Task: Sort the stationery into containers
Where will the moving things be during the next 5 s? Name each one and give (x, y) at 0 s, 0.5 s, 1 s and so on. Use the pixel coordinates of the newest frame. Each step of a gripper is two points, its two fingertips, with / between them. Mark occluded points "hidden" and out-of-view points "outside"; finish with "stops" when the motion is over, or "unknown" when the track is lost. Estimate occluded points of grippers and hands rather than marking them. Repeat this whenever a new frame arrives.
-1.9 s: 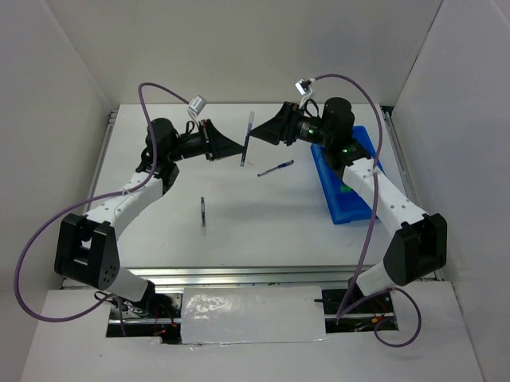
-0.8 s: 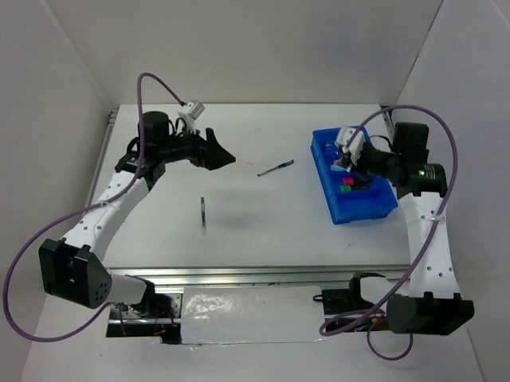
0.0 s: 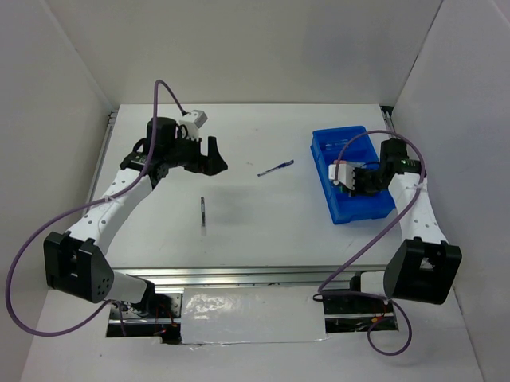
blue-capped ballpoint pen: (276, 168) (276, 168) (276, 168) (276, 168) (276, 168) (275, 168) (279, 159) (288, 149) (291, 159) (292, 162) (296, 163)
robot's left gripper: (207, 160)/(227, 166) (201, 168)/(222, 172) (193, 185)/(215, 188) (241, 161)/(251, 170) (259, 165)/(265, 171) (262, 173)/(263, 174) (258, 186)/(258, 186) (271, 164)/(271, 165) (277, 174)/(277, 174) stops
robot's right gripper: (347, 190)/(347, 186) (349, 195)/(349, 192) (350, 205)/(352, 184) (346, 169)/(361, 152) (344, 171)/(361, 161) (345, 171)/(362, 162) (340, 160)/(354, 158) (316, 144)/(325, 143) (297, 140)/(306, 141) (299, 140)/(301, 140) (299, 141)/(299, 141)

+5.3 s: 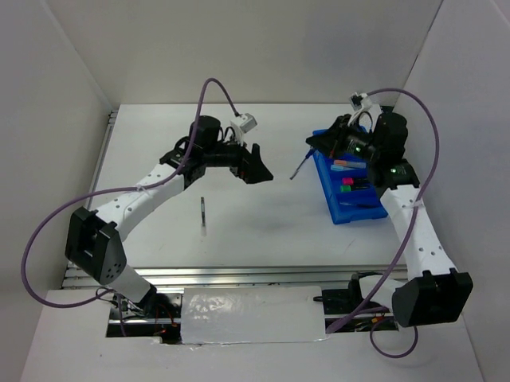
blue-capped ballpoint pen: (302, 164) hidden hidden (356, 201) hidden (356, 208) hidden hidden hidden (356, 208) (356, 208)
black pen with clear cap: (203, 216) (203, 216) (203, 216) (203, 216) (203, 216) (203, 216) (205, 216) (213, 219) (228, 224) hidden hidden
robot's left gripper: (259, 164)/(272, 176) (226, 162)/(242, 170) (217, 170)/(235, 178) (196, 175)/(219, 180) (183, 194)/(207, 196) (195, 203)/(211, 204) (202, 204)/(215, 205) (209, 205)/(211, 206) (236, 211)/(237, 211) stops
robot's right gripper: (308, 139)/(309, 138) (342, 175)/(343, 173) (347, 191)/(348, 189) (352, 198)/(352, 196) (355, 207)/(355, 195) (350, 179)/(354, 166) (340, 180)/(344, 165) (309, 199)/(308, 184) (250, 239)/(244, 229) (226, 244)/(218, 235) (229, 247)/(220, 238)

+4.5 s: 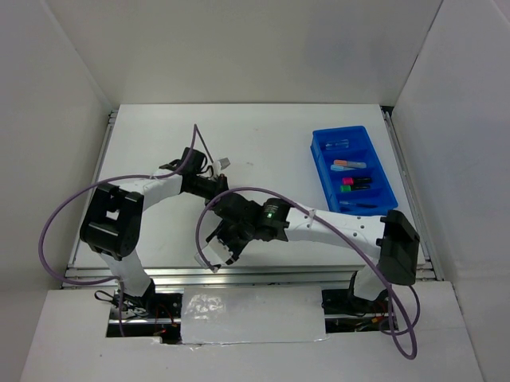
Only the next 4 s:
black pen with clear cap: hidden hidden hidden hidden (361, 169) (362, 185) (361, 195) (359, 200) (359, 201)
robot's left gripper: (239, 213)/(239, 213) (240, 213)/(240, 213) (240, 214)/(241, 213) (217, 202)/(231, 194) (205, 198)/(220, 190) (205, 196)/(221, 190) (202, 196)/(219, 192) (194, 193)/(213, 190) (169, 183)/(193, 182)
robot's right gripper: (226, 244)/(218, 235) (229, 248)/(220, 238) (220, 241)/(219, 241) (228, 234)/(227, 232) (322, 159)/(323, 158) (344, 179)/(344, 177) (343, 193)/(344, 192) (347, 206)/(349, 183) (350, 180)/(377, 163)

